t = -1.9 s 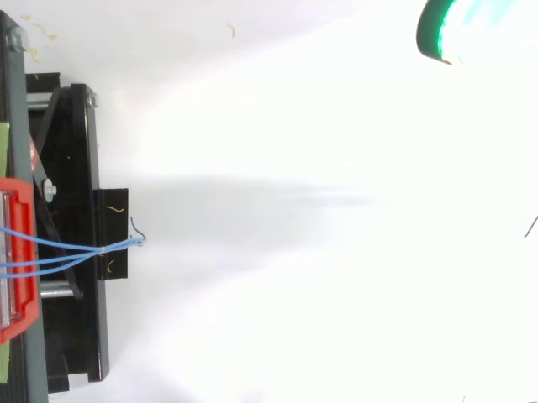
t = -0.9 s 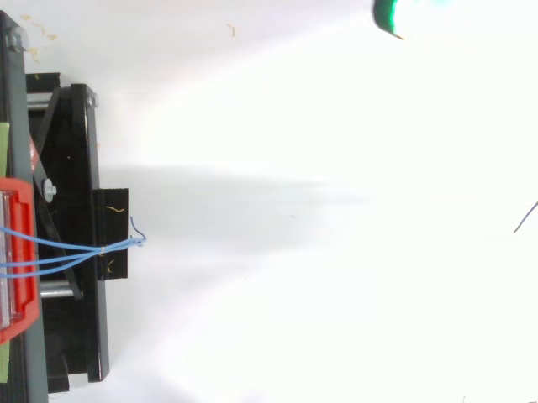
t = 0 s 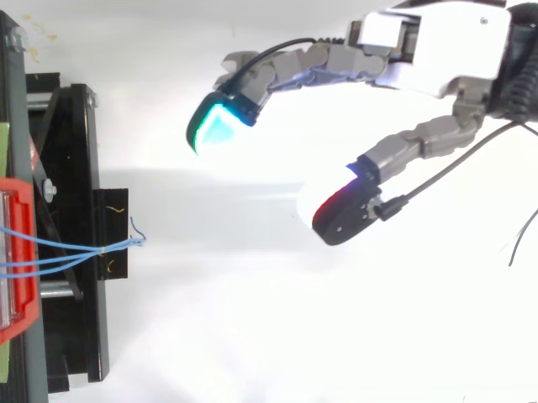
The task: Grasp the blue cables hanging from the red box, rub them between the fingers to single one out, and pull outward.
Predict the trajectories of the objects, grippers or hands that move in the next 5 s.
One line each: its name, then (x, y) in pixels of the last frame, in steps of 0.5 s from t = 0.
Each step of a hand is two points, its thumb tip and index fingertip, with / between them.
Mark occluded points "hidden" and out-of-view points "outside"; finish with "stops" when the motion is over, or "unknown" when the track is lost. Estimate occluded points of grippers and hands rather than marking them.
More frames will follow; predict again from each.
blue cables: (74, 254) (74, 254) (74, 254) (77, 256) (76, 255) (75, 255) (74, 254) (77, 254) (81, 254) (84, 256) (88, 258)
robot hand: (311, 230)/(208, 154) (219, 250)/(145, 186) (162, 302)/(103, 249) (148, 336)/(98, 288) (141, 333)/(98, 285) (136, 320)/(98, 271) (132, 308)/(98, 258) (127, 307)/(101, 260) (121, 310)/(105, 267) (115, 306)/(106, 273) (114, 302)/(108, 278)

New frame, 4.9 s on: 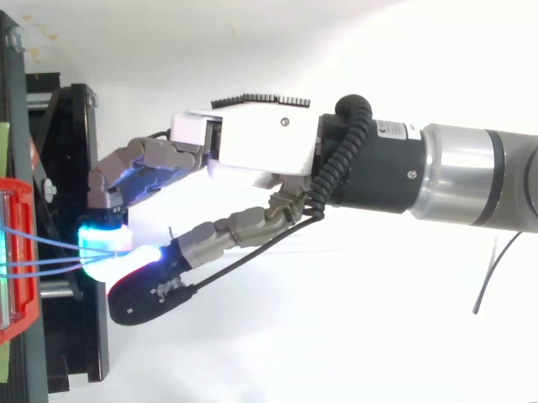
blue cables: (87, 258) (94, 258) (95, 256) (96, 254) (101, 252) (105, 251) (110, 252) (120, 255) (113, 260) (105, 261) (122, 260)
robot hand: (111, 301)/(105, 278) (126, 306)/(119, 279) (119, 296)/(122, 279) (111, 286)/(124, 278) (123, 289)/(132, 276) (134, 291)/(140, 275) (134, 288)/(143, 275) (138, 291)/(145, 274) (150, 307)/(143, 272) (144, 305)/(142, 272) (140, 301)/(147, 276)

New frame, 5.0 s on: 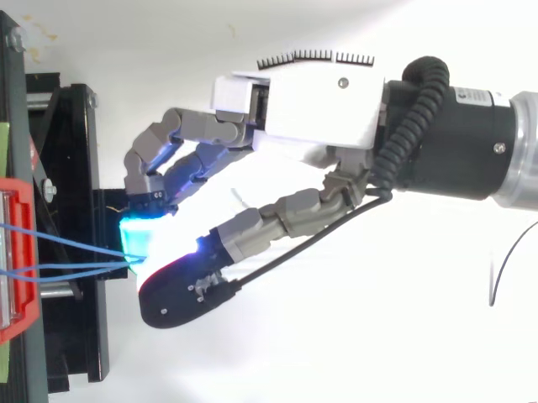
blue cables: (122, 260) (123, 266) (120, 264) (118, 262) (115, 259) (113, 259) (116, 259) (126, 263) (139, 269) (134, 267) (124, 267)
robot hand: (140, 301)/(147, 276) (156, 308)/(156, 276) (159, 313)/(156, 274) (163, 318)/(156, 272) (167, 322)/(156, 270) (144, 301)/(154, 270) (145, 296)/(154, 270) (153, 299)/(156, 270) (157, 307)/(156, 272) (146, 299)/(151, 275) (143, 296)/(147, 277)

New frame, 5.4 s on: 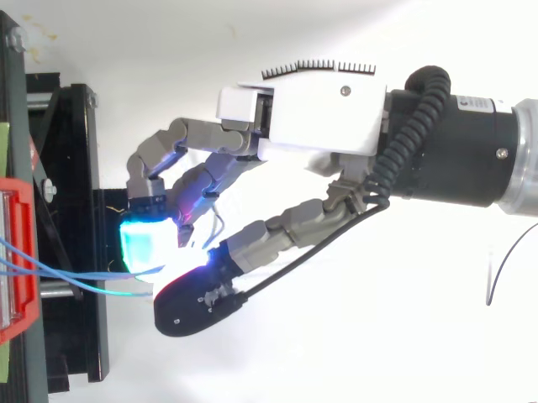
blue cables: (119, 275) (121, 271) (122, 269) (123, 268) (123, 266) (124, 264) (124, 263) (120, 266) stops
robot hand: (156, 308)/(149, 278) (145, 301)/(147, 279) (142, 297)/(145, 278) (143, 294)/(143, 276) (143, 298)/(144, 277) (144, 303)/(147, 278) (147, 308)/(149, 279) (153, 311)/(148, 279) (133, 298)/(146, 280) (135, 297)/(145, 280) (128, 286)/(146, 280)

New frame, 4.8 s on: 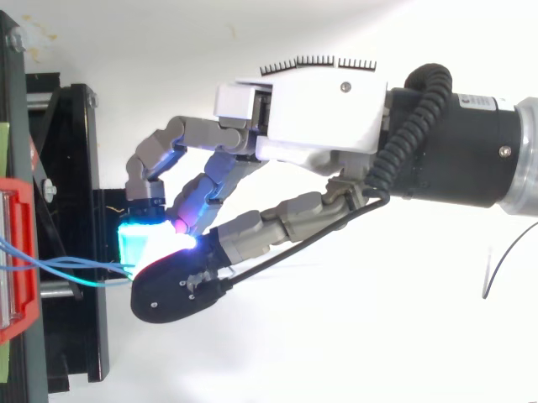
blue cables: (119, 269) (122, 272) (121, 273) (118, 274) (118, 274) (119, 273) (119, 273) (120, 274) (120, 275) (124, 279) (128, 280)
robot hand: (133, 294)/(145, 280) (122, 275)/(148, 280) (128, 286)/(150, 283) (140, 301)/(150, 283) (140, 298)/(152, 282) (136, 288)/(155, 281) (135, 284)/(157, 281) (142, 295)/(159, 284) (149, 306)/(161, 286) (143, 299)/(159, 286) (140, 295)/(158, 285)

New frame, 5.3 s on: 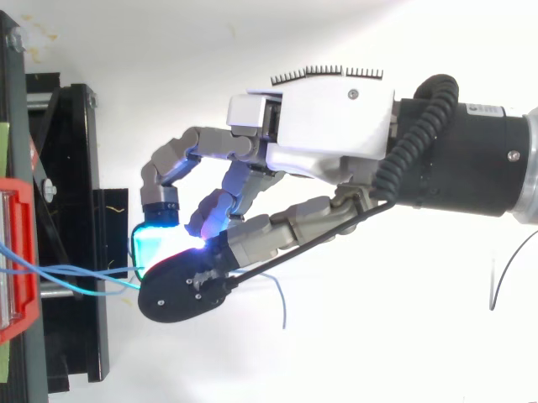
blue cables: (129, 280) (123, 276) (122, 276) (130, 275) (130, 275) (129, 275) (129, 274) (131, 272) (129, 267) (126, 269) (124, 280)
robot hand: (140, 294)/(157, 285) (145, 302)/(162, 285) (153, 312)/(166, 285) (154, 311)/(168, 285) (153, 306)/(169, 284) (154, 307)/(169, 285) (166, 316)/(178, 287) (180, 317)/(190, 285) (188, 307)/(196, 277) (191, 302)/(196, 274) (187, 311)/(192, 285)

